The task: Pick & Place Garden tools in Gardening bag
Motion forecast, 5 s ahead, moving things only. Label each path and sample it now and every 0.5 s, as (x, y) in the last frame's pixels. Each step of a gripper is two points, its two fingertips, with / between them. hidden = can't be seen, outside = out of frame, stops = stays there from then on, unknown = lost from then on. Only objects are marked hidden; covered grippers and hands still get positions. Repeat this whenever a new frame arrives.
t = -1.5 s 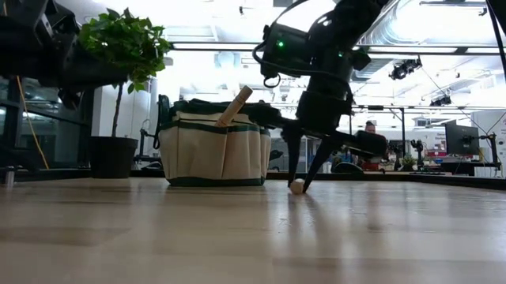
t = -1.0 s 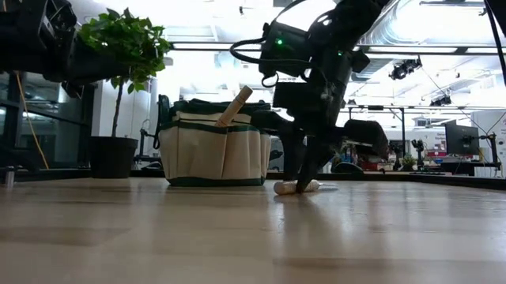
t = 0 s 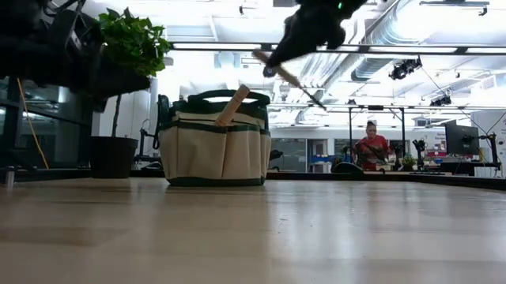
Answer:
wooden-handled garden trowel: (289, 80) (297, 72) (304, 64) (311, 57) (299, 68) (281, 72) (265, 69) (257, 75) (251, 91) (248, 105) (250, 113)
robot's left gripper: (149, 81)/(149, 81) (147, 65)/(147, 64) (137, 75)/(137, 75) (131, 81)/(131, 81) stops
robot's right gripper: (267, 67)/(266, 66) (296, 28)/(296, 29) (295, 30)/(295, 31) (303, 26)/(304, 28) (294, 38)/(296, 40) (280, 44)/(282, 46) (264, 39)/(266, 41) (255, 45)/(257, 47) (244, 62)/(246, 63) (247, 74)/(249, 76) (251, 85)/(254, 87)

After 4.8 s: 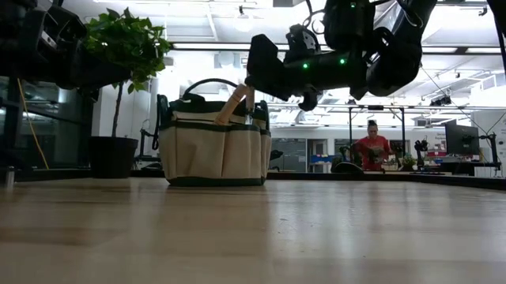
wooden-handled garden trowel: (250, 111) (251, 116) (253, 121) (254, 124) (253, 123) stops
robot's right gripper: (248, 82)/(251, 84) (251, 88)/(254, 90) (249, 91)/(255, 95) (244, 92)/(252, 98) (243, 79)/(252, 84) (243, 83)/(252, 87) (244, 85)/(253, 88) (248, 79)/(262, 84) (252, 88)/(266, 91) (270, 83)/(281, 85) (271, 61)/(268, 72)

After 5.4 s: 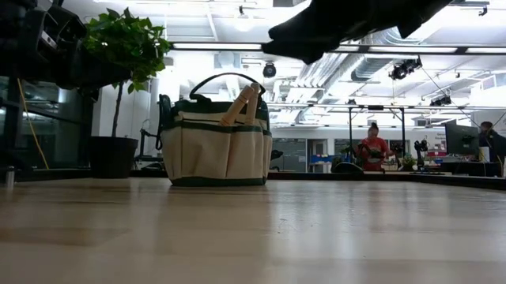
robot's right gripper: (269, 34)/(263, 49) (252, 45)/(251, 55) (221, 65)/(226, 72) (225, 77)/(232, 66) (214, 96)/(215, 73) (213, 89)/(212, 63) (203, 69)/(208, 49) (201, 52)/(209, 54) (198, 55)/(203, 58) (181, 104)/(186, 103) (182, 109)/(188, 103)

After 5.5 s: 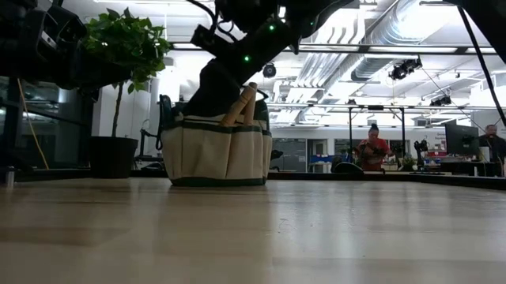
wooden-handled garden trowel: (248, 124) (259, 125) (271, 126) (289, 129) (311, 131) (329, 134) (334, 129) (336, 111) (347, 120) (353, 119) (358, 120)
beige and green gardening bag: (216, 142) (220, 142) (224, 142) (243, 142) (272, 143) (289, 143) (301, 140) (316, 137) (327, 140) (329, 141) (333, 141)
garden tool with grooved wooden handle: (225, 122) (238, 128) (252, 134) (278, 135) (313, 131) (335, 133) (342, 129) (347, 112) (360, 122) (366, 121) (372, 121)
robot's right gripper: (184, 111)/(188, 107) (185, 111)/(187, 109) (194, 114)/(194, 114) (247, 100)/(246, 100) (293, 101)/(292, 101) (320, 119)/(319, 119) (332, 116)/(332, 116) (338, 98)/(338, 98) (348, 122)/(347, 122) (346, 106)/(345, 106) (354, 106)/(354, 107)

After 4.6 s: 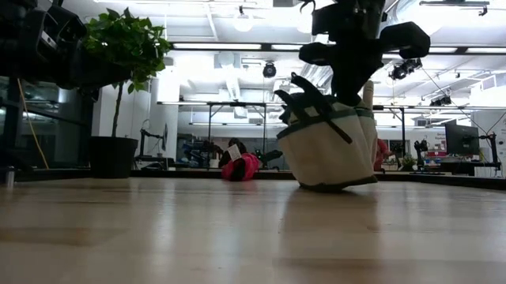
wooden-handled garden trowel: (353, 118) (359, 121) (365, 122) (367, 122) (369, 124) stops
beige and green gardening bag: (328, 140) (335, 142) (339, 142) (341, 142) (342, 142) stops
garden tool with grooved wooden handle: (366, 119) (374, 122) (380, 122) (382, 122) (384, 123) (389, 125) stops
robot's left gripper: (130, 80)/(130, 80) (131, 80)/(131, 80) (131, 80)/(131, 79) (134, 72)/(134, 72) (151, 71)/(151, 71) (203, 62)/(203, 62) (240, 66)/(240, 66) (239, 75)/(239, 75) (224, 99)/(224, 99) (220, 103)/(220, 103) (220, 104)/(220, 104)
robot's right gripper: (344, 106)/(343, 106) (355, 106)/(354, 106) (360, 104)/(359, 105) (362, 104)/(360, 104) (360, 105)/(357, 105) (371, 102)/(348, 107) (366, 83)/(346, 89) (307, 60)/(314, 68) (302, 67)/(315, 80) (302, 96)/(318, 105) (302, 101)/(318, 109)

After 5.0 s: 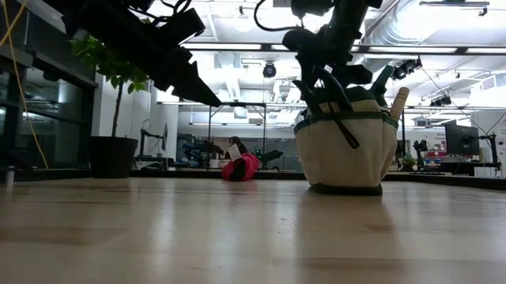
beige and green gardening bag: (345, 143) (345, 143) (345, 143) (346, 143) (343, 141) (333, 137) (335, 135) (347, 134) (352, 138) stops
robot's right gripper: (302, 101)/(318, 109) (301, 112)/(318, 120) (297, 112)/(314, 120) (303, 129)/(313, 134) (307, 126)/(307, 126) (296, 104)/(296, 104) (308, 99)/(308, 99) (323, 98)/(323, 98) (331, 116)/(330, 116) (333, 114)/(330, 114) (347, 116)/(318, 113)

